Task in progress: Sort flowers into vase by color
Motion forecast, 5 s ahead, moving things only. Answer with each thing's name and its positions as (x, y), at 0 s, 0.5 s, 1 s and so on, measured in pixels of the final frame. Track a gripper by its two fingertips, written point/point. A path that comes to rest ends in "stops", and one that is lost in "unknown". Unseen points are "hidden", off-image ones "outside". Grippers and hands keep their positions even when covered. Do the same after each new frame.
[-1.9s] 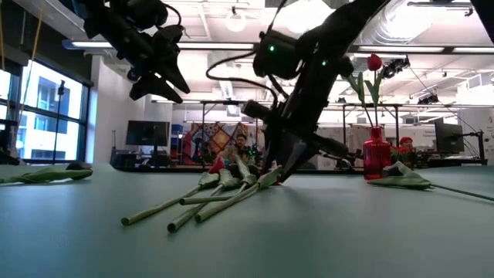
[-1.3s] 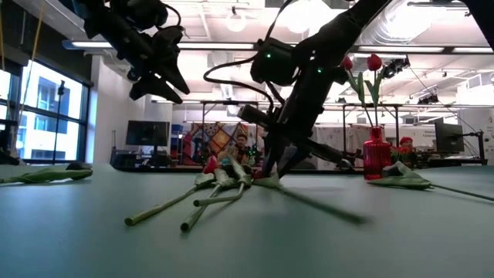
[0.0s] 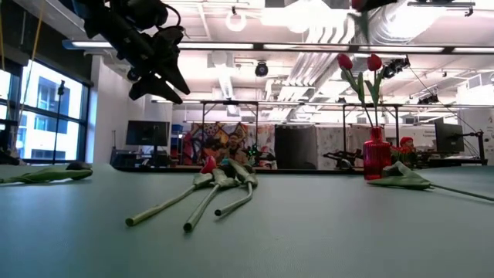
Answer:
red tulip: (364, 29) (385, 48) (387, 48) (345, 20) (355, 42) (353, 53) (350, 61) (349, 65) (355, 64) (361, 54) (361, 48)
robot's right gripper: (360, 12)/(360, 12) (381, 15)/(381, 15) (390, 19)/(390, 19) outside (343, 16)/(343, 16) (341, 26)/(341, 26) (337, 35)/(337, 35) (337, 41)/(337, 41) (347, 32)/(347, 32) (353, 24)/(353, 24) (356, 18)/(356, 18)

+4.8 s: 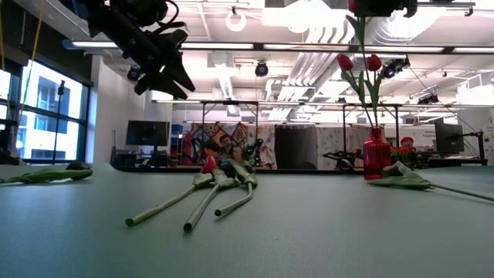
red tulip: (362, 46) (359, 51) (357, 56) (359, 65) (364, 77) (364, 85) stops
red tulip: (185, 192) (185, 192) (185, 192) (185, 192) (185, 192) (185, 192) (185, 192) (185, 192) (185, 192) (196, 192) (210, 191)
dark purple tulip: (213, 193) (213, 193) (213, 193) (213, 193) (213, 193) (213, 193) (213, 193) (213, 193) (213, 193) (218, 193) (225, 192)
robot's left gripper: (187, 98)/(193, 91) (187, 98)/(193, 91) (187, 98)/(193, 91) (187, 98)/(193, 91) (187, 98)/(193, 91) (172, 94)/(179, 87) (141, 113)/(150, 104) (184, 130)/(192, 120) (181, 175)/(196, 161) (194, 202)/(212, 188) (188, 212)/(201, 205)
robot's right gripper: (356, 16)/(356, 16) (350, 30)/(350, 30) (350, 24)/(350, 24) (351, 39)/(353, 39) (357, 49)/(365, 51) (377, 47)/(386, 52) (350, 37)/(357, 46) (306, 53)/(313, 65) (310, 48)/(317, 62) (313, 44)/(320, 59) (321, 35)/(328, 51)

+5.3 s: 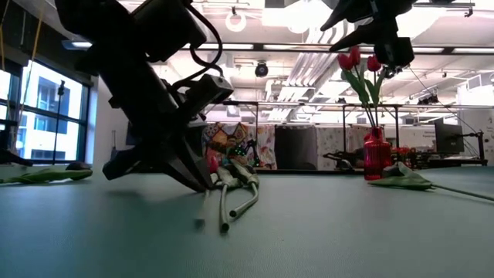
red tulip: (208, 190) (203, 173) (200, 178) (198, 189) (194, 188) (190, 187) (204, 105) (209, 32) (183, 3) (174, 3) (179, 6)
dark purple tulip: (225, 192) (230, 190) (231, 190) (231, 190) (232, 190) stops
robot's left gripper: (190, 211)/(194, 210) (194, 187)/(194, 187) (181, 147)/(181, 147) (198, 190)/(213, 181) (194, 200)/(207, 195) (201, 192)/(205, 192) (215, 142)/(216, 142) (252, 8)/(252, 8) outside outside outside
robot's right gripper: (324, 33)/(331, 49) (326, 30)/(333, 47) (321, 46)/(330, 62) (325, 63)/(336, 79) (330, 63)/(341, 79) (330, 61)/(341, 77) (326, 56)/(337, 73) outside outside outside outside

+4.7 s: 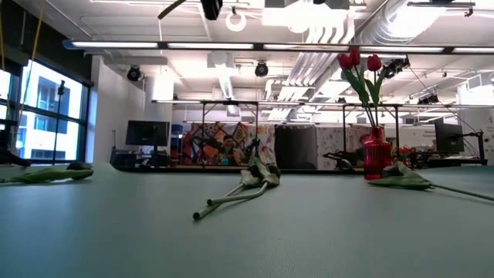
red tulip: (177, 5) (181, 7) (308, 9) (389, 17) (389, 32) (385, 49) (375, 63) (372, 73) (370, 80) (371, 83) (372, 85)
robot's left gripper: outside outside (243, 8)/outside (195, 8)/outside (185, 7)/outside (187, 14)/(190, 5) (182, 23)/(185, 15) (174, 36)/(178, 29) (170, 41)/(174, 34) (149, 68)/(154, 62) (136, 96)/(140, 91)
robot's right gripper: outside outside outside outside outside (391, 19)/(391, 19) (367, 44)/(368, 44) (365, 42)/(378, 43) (365, 55)/(379, 59) (379, 68)/(394, 71) (381, 57)/(396, 61)

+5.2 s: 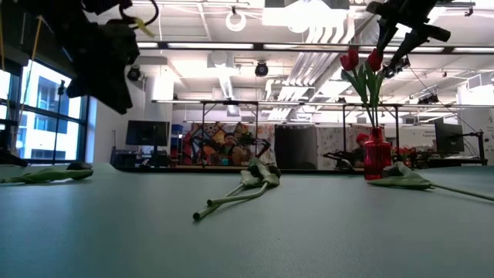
dark purple tulip: (417, 181) (417, 181) (417, 181) (417, 181) (417, 181) (417, 182) (418, 182) (394, 148) (381, 89) (376, 39) hidden
robot's left gripper: (126, 111)/(130, 106) (90, 142)/(96, 138) (144, 122)/(150, 116) (156, 99)/(161, 91) (157, 100)/(161, 93) (156, 100)/(161, 93) (153, 104)/(157, 97) (152, 104)/(156, 97) (151, 104)/(155, 97) (152, 103)/(156, 96) (163, 92)/(166, 84)
robot's right gripper: (378, 59)/(393, 64) (366, 46)/(379, 56) (368, 48)/(382, 59) (390, 114)/(411, 123) (388, 157)/(409, 165) (390, 178)/(406, 183) (396, 185)/(406, 188) (365, 152)/(366, 153) (332, 78)/(333, 78) (351, 7)/(351, 7) outside

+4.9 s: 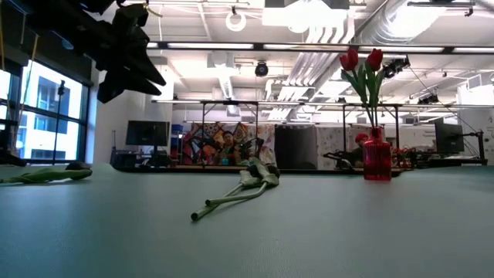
robot's left gripper: (161, 94)/(165, 86) (163, 91)/(167, 84) (164, 91)/(167, 83) (163, 91)/(167, 83) (163, 91)/(168, 83) (164, 91)/(168, 83) (163, 92)/(168, 85) (164, 89)/(169, 81) (139, 110)/(144, 103) (122, 121)/(126, 115) (108, 139)/(113, 134)

